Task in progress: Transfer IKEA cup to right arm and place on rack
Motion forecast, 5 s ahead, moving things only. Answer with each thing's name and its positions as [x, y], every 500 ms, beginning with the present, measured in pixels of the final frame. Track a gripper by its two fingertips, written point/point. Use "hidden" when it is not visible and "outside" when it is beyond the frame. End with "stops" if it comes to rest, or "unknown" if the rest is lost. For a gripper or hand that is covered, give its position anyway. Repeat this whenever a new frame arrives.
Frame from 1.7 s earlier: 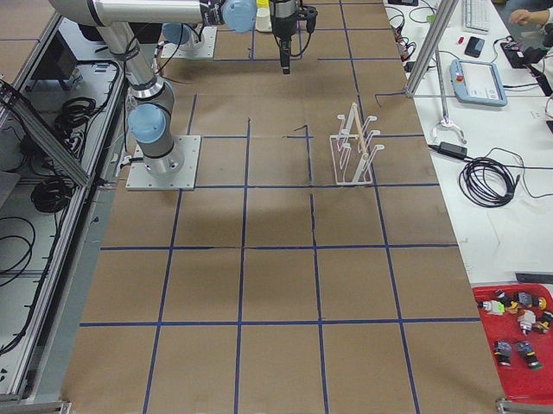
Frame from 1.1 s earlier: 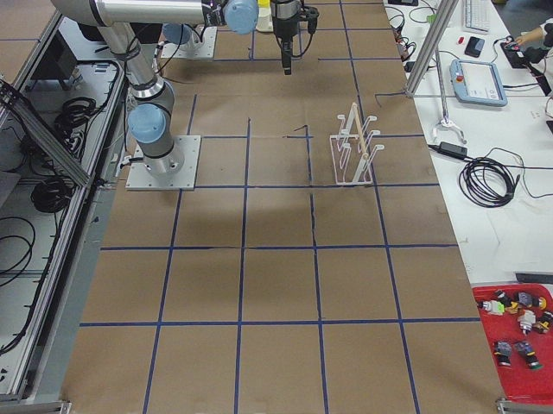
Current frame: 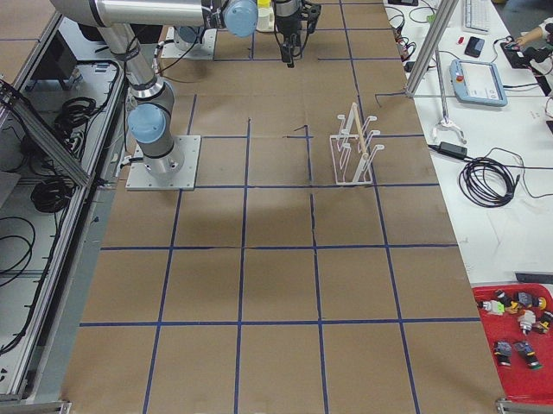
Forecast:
light blue cup: hidden hidden hidden hidden [292, 16] hidden hidden hidden hidden hidden [318, 11]
robot's left gripper: outside outside/[293, 4] [292, 11]/[293, 21] [291, 14]/[291, 24] [292, 17]/[292, 22] [296, 11]/[296, 11] outside outside outside outside [318, 6]/[318, 6]
robot's right gripper: [300, 46]/[293, 66] [312, 39]/[298, 60] [314, 41]/[300, 63] [310, 43]/[297, 65] [313, 46]/[300, 67] [314, 46]/[301, 67] [315, 41]/[303, 63] [313, 33]/[304, 56] [310, 31]/[300, 54] [311, 31]/[301, 54] [313, 26]/[303, 48]

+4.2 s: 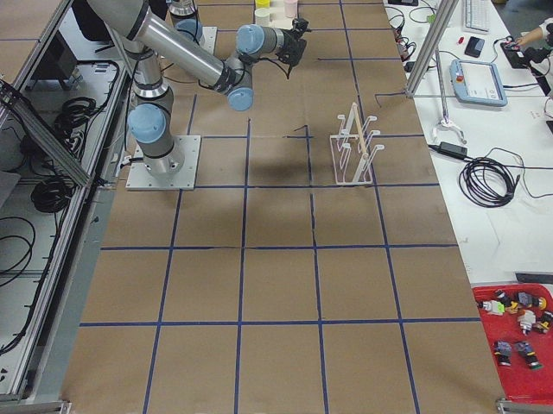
light blue cup: hidden hidden [318, 11] [312, 17] [306, 23] stops
robot's left gripper: outside outside [310, 12]/[310, 12] [300, 21]/[300, 21] [296, 24]/[296, 24] [296, 24]/[296, 24] [296, 24]/[296, 24] [296, 24]/[296, 24] [296, 23]/[296, 23] [296, 23]/[296, 23] [300, 20]/[297, 21]
robot's right gripper: [310, 32]/[300, 54] [311, 29]/[302, 52] [315, 27]/[304, 48] [319, 28]/[307, 48] [323, 25]/[310, 45] [322, 25]/[310, 44] [320, 23]/[308, 42] [318, 21]/[305, 40] [316, 20]/[304, 39] stops

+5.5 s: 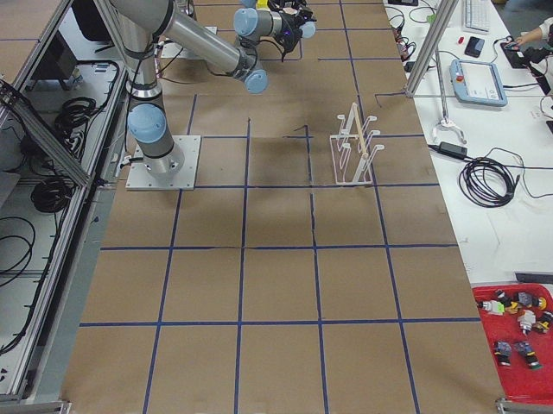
light blue cup: [305, 26] [318, 32] [332, 38] [348, 55] [365, 79] [376, 92] [382, 102] [377, 107] [374, 113] [372, 121] [371, 125]
robot's left gripper: [307, 16]/[288, 19] [311, 6]/[293, 11] outside/[308, 0] outside outside outside outside outside outside [264, 0]/[265, 10] [266, 12]/[266, 23]
robot's right gripper: [316, 21]/[307, 35] [323, 20]/[315, 34] [339, 28]/[335, 47] [352, 41]/[355, 59] [372, 74]/[377, 88] [385, 89]/[391, 103] [389, 93]/[395, 106] [381, 99]/[387, 113] [377, 102]/[383, 116] [377, 98]/[384, 116] [378, 83]/[387, 102]

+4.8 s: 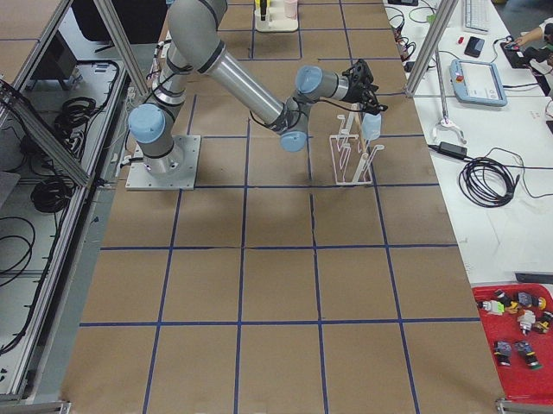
white cup: [263, 18] [263, 18] [263, 18] hidden hidden hidden hidden hidden [344, 2] [340, 5] [334, 11]
robot's left gripper: [265, 9]/[265, 19] [265, 14]/[265, 24] [265, 16]/[265, 24] [267, 17]/[267, 17] [275, 2]/[275, 3] outside outside outside outside [333, 4]/[333, 4] [326, 9]/[326, 9]
robot's right gripper: [379, 92]/[387, 110] [376, 65]/[384, 86] [366, 43]/[369, 68] [349, 26]/[347, 53] [343, 15]/[336, 41] [337, 14]/[327, 39] [329, 17]/[319, 42] [329, 17]/[318, 42] [329, 17]/[318, 41] [329, 20]/[317, 43] [331, 28]/[317, 48]

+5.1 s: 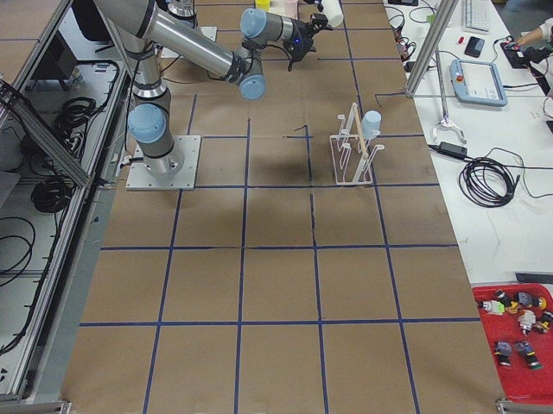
white cup: [333, 12] [330, 16] [327, 20] stops
robot's left gripper: [325, 11]/[324, 11] [320, 17]/[319, 17] [317, 20]/[317, 20] [317, 20]/[316, 20] [317, 20]/[316, 20] [317, 20]/[316, 20] [317, 20]/[316, 20] [317, 19]/[316, 19] [317, 19]/[317, 19] [318, 19]/[317, 19] [321, 17]/[314, 18]
robot's right gripper: [332, 30]/[317, 49] [335, 29]/[320, 48] [336, 26]/[320, 43] [336, 27]/[320, 44] [335, 28]/[319, 44] [336, 26]/[320, 42] [338, 22]/[322, 38] [338, 19]/[322, 35] stops

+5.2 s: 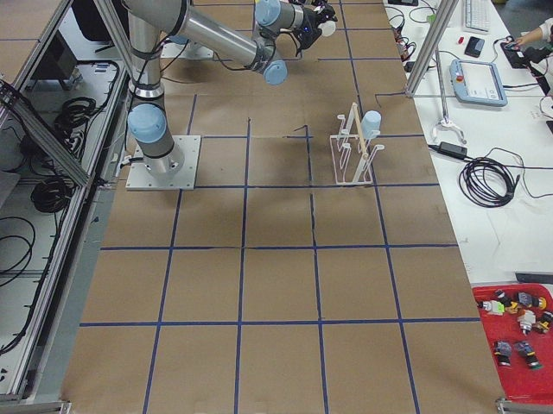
white cup: [326, 22] [332, 29] [339, 35] [352, 52] [374, 82] [392, 108] [397, 119] [402, 131] [391, 138] [382, 147] [375, 155]
robot's left gripper: [325, 16]/[310, 17] [331, 4]/[313, 6] outside outside [347, 3]/[349, 12] outside/[330, 7] outside outside stops
robot's right gripper: [337, 21]/[325, 33] [339, 23]/[328, 35] [351, 32]/[343, 49] [362, 45]/[359, 64] [377, 67]/[380, 83] [397, 98]/[404, 113] [407, 117]/[415, 132] [401, 125]/[409, 140] [394, 129]/[401, 145] [390, 134]/[396, 149] [387, 130]/[395, 151]

